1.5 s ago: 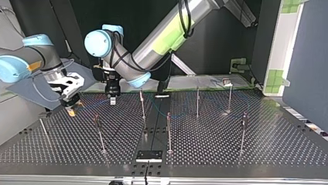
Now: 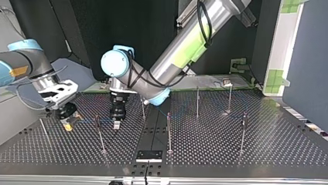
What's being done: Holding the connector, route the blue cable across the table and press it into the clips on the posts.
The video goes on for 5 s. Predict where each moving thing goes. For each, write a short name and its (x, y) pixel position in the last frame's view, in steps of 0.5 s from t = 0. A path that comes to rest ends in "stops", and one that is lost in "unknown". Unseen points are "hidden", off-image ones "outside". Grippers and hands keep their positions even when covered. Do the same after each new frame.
robot's left gripper: (117, 128) (120, 129) (118, 126) (113, 116) (105, 111) (115, 113) (113, 99) (115, 86) (130, 81) (154, 84) (168, 83)
robot's right gripper: (74, 123) (73, 123) (73, 123) (74, 123) (75, 123) (79, 122) (86, 120) (88, 120) (89, 119) (92, 119) (92, 118)

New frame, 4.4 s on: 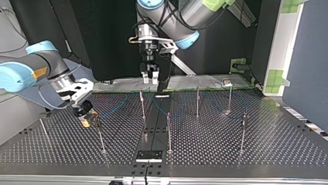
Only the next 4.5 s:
robot's left gripper: (151, 83) (165, 84) (173, 75) (177, 62) (180, 52) (181, 49) stops
robot's right gripper: (91, 119) (92, 118) (90, 119) (86, 120) (81, 121) stops

